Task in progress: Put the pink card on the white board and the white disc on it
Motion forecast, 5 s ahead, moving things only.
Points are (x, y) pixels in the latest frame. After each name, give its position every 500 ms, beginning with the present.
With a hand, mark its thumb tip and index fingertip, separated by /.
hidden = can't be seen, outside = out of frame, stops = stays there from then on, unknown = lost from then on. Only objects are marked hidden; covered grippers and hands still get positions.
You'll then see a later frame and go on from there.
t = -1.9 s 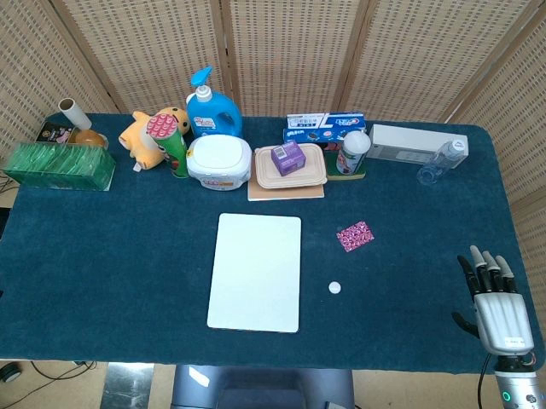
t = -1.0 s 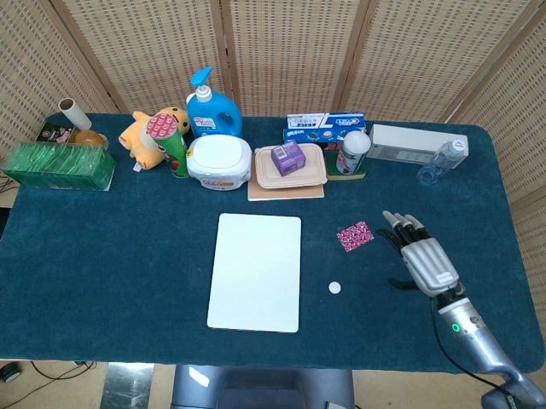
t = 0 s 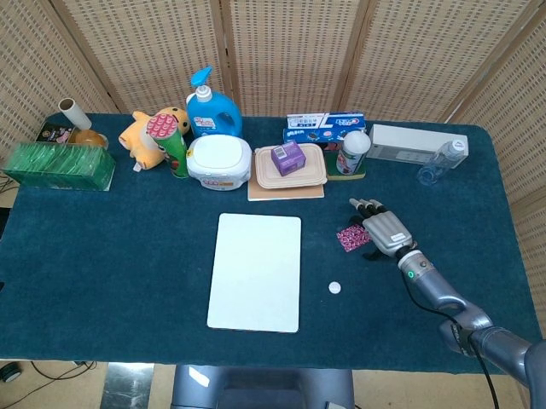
pink patterned card: (355, 236) (355, 236) (355, 236) (355, 236) (354, 237) (338, 241) (307, 247) (271, 256) (268, 262) stops
five-fingered robot hand: (363, 255)/(350, 221) (360, 253)/(346, 219) (357, 251)/(344, 220) (359, 248)/(347, 220) (357, 249)/(346, 222) (341, 253)/(331, 226) (311, 259)/(300, 234) (275, 268)/(264, 245) (276, 273)/(259, 244) (304, 278)/(283, 246) (330, 287)/(311, 259)

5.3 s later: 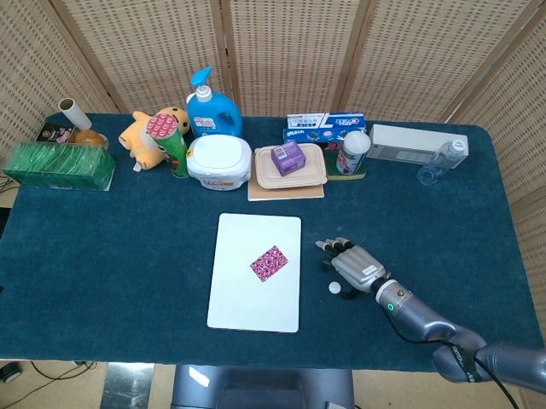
small white disc: (334, 288) (334, 288) (334, 288) (336, 287) (336, 286) (331, 284) (300, 274) (273, 267) (266, 260) stops
five-fingered robot hand: (340, 294)/(323, 268) (344, 299)/(329, 274) (340, 297)/(328, 278) (339, 296)/(329, 279) (338, 295)/(329, 279) (334, 292)/(324, 276) (301, 282)/(294, 267) (273, 275)/(268, 260) (266, 269)/(260, 251) (288, 266)/(277, 237) (323, 264)/(307, 219)

